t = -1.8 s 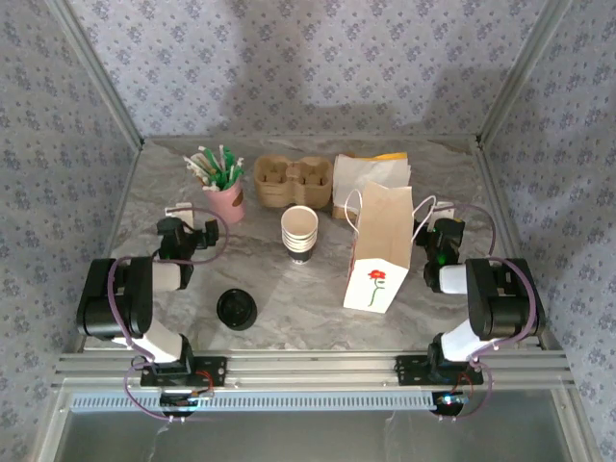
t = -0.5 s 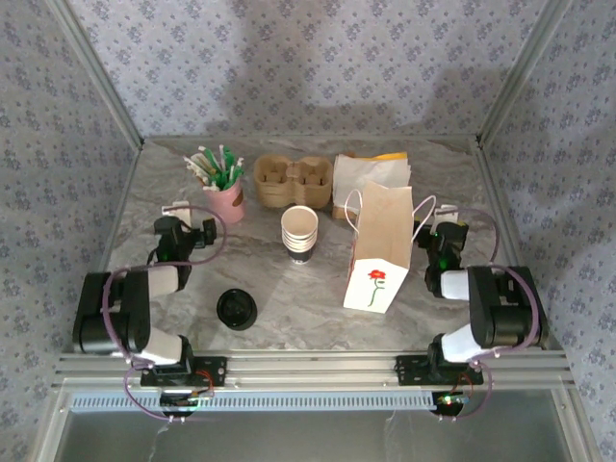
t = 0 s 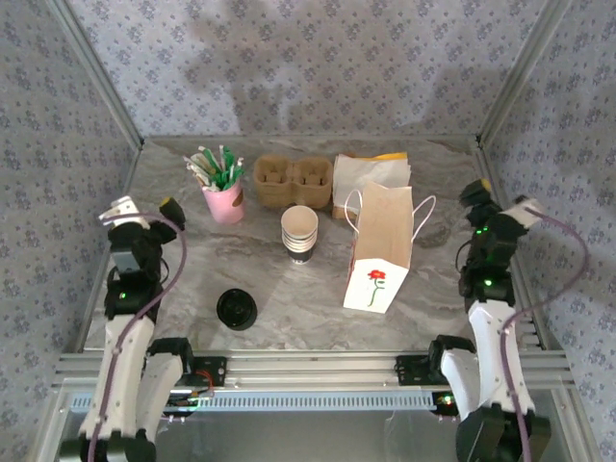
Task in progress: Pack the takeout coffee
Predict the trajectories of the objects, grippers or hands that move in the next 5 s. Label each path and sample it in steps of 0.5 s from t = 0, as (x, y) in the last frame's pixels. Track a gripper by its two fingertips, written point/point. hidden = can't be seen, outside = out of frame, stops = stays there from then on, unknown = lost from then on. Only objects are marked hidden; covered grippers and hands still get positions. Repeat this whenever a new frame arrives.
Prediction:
robot's left gripper: (130, 219)/(165, 201) (158, 219)/(183, 198) (209, 221)/(245, 221) (220, 236)/(254, 244) (221, 231)/(256, 239) (221, 231)/(257, 238) (221, 231)/(259, 239) (222, 231)/(259, 239) (225, 231)/(261, 238) (241, 234)/(271, 237) (264, 228)/(280, 225)
robot's right gripper: (484, 183)/(510, 209) (516, 128)/(518, 160) (392, 105)/(429, 123) (372, 201)/(408, 205) (359, 210)/(386, 213) (358, 214)/(373, 216) (360, 219)/(364, 219) (361, 228)/(361, 228) (358, 235)/(365, 233) (386, 218)/(396, 216) (413, 172)/(426, 171)

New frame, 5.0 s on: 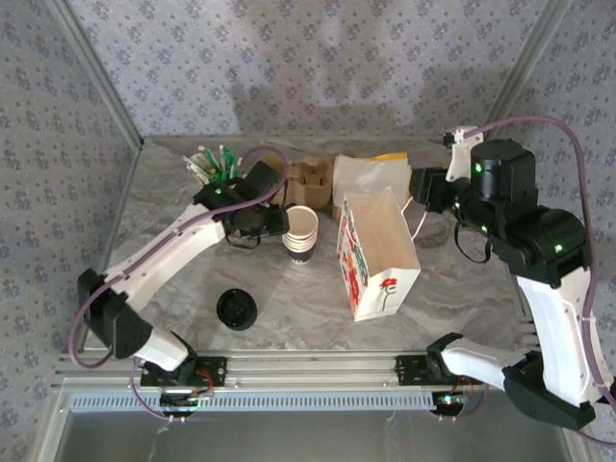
single paper cup: (299, 229) (299, 229) (303, 228) (307, 217) (284, 201) (253, 232) (246, 254) (246, 260) (246, 262) (244, 264) (240, 265)
robot's left gripper: (264, 228)/(280, 225) (280, 227)/(287, 226) (285, 223)/(285, 223) (290, 210)/(290, 210) (266, 198)/(266, 198) (230, 230)/(230, 230) (224, 253)/(224, 253) (228, 258)/(228, 258) (227, 260)/(227, 260) (224, 262)/(227, 260) (213, 264)/(225, 259)
robot's right gripper: (414, 172)/(426, 172) (385, 178)/(409, 173) (380, 188)/(405, 182) (381, 190)/(407, 184) (386, 178)/(413, 173) (324, 214)/(345, 194) (284, 267)/(303, 245) (275, 277)/(297, 258) (272, 273)/(295, 254) (272, 271)/(296, 252) (266, 263)/(299, 235)

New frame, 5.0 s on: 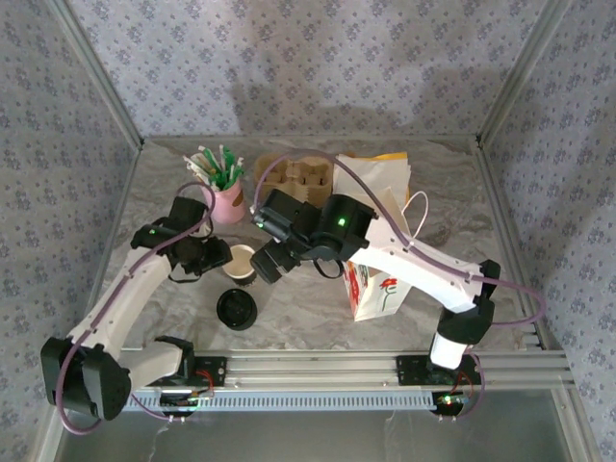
black cup lid: (236, 308) (236, 308) (236, 308) (236, 308) (236, 308) (236, 308) (236, 308) (234, 304) (232, 300) (238, 284) (277, 223)
robot's left gripper: (213, 264)/(225, 259) (186, 247)/(205, 237) (155, 292)/(190, 269) (125, 308)/(153, 281) (126, 301)/(156, 274) (126, 299)/(156, 272) (125, 298)/(156, 271) (125, 299)/(156, 271) (125, 299)/(156, 271) (146, 266)/(180, 247) (192, 194)/(218, 188)
robot's right gripper: (266, 263)/(299, 235) (280, 231)/(314, 212) (254, 296)/(276, 279) (233, 304)/(253, 291) (242, 300)/(258, 289) (245, 302)/(257, 294) (244, 299)/(252, 293) (247, 298)/(253, 294) (249, 297)/(252, 295) (249, 277)/(253, 274) (299, 221)/(303, 221)

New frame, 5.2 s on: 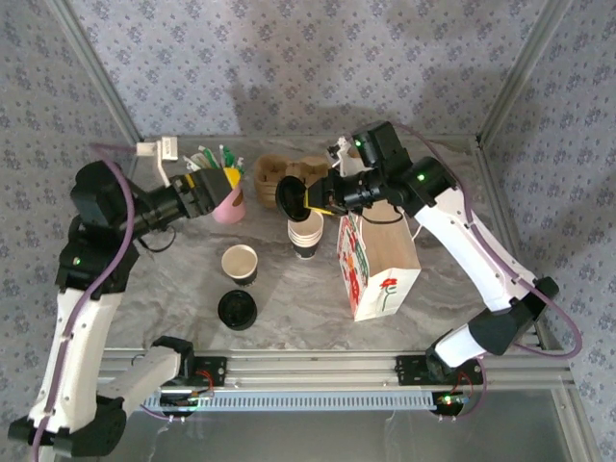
black cup lid: (293, 198) (285, 186) (278, 173) (276, 170) (272, 179) (272, 184) (272, 188) stops
robot's left gripper: (219, 178)/(236, 173) (240, 189)/(244, 187) (259, 177)/(259, 168) (257, 173)/(265, 182) (259, 188)/(272, 235) (256, 175)/(275, 221) (265, 173)/(281, 219) (268, 172)/(285, 220) (267, 169)/(286, 217) (263, 163)/(284, 211) (272, 162)/(290, 210)
robot's right gripper: (305, 204)/(308, 206) (297, 189)/(298, 191) (287, 181)/(288, 184) (283, 183)/(284, 185) (282, 191)/(283, 193) (278, 201)/(279, 203) (278, 202)/(279, 204) (275, 205)/(276, 207) stops

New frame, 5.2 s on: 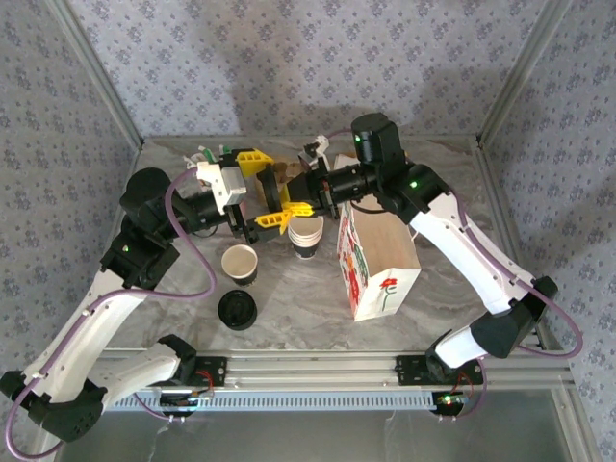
black cup lid: (270, 190) (265, 195) (260, 201) (253, 216) (245, 239) (239, 244) (239, 251) (239, 257) stops
robot's left gripper: (272, 162)/(290, 208) (272, 163)/(289, 204) (273, 169)/(288, 208) (243, 196)/(264, 231) (230, 213)/(256, 233) (218, 230)/(248, 244) (223, 240)/(252, 252) (224, 249)/(253, 262) stops
robot's right gripper: (278, 204)/(279, 206) (280, 202)/(281, 204) (287, 191)/(291, 200) (348, 157)/(352, 165) (373, 189)/(382, 195) stops

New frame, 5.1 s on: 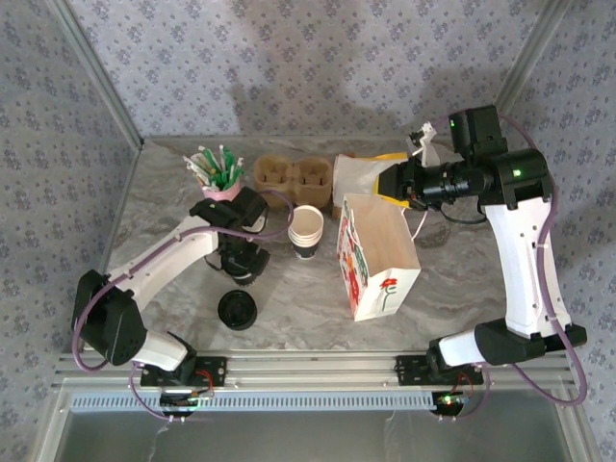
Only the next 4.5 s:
robot's left gripper: (224, 249)/(254, 265) (225, 248)/(256, 265) (225, 247)/(256, 264) (227, 233)/(260, 251) (167, 200)/(212, 199) (125, 274)/(165, 253) (117, 286)/(157, 261) (122, 284)/(161, 261) stops
robot's right gripper: (375, 190)/(384, 196) (375, 190)/(384, 195) (375, 190)/(384, 195) (372, 192)/(383, 198) (339, 208)/(361, 201) (259, 264)/(275, 251) (230, 267)/(243, 259) (231, 260)/(244, 252) stops

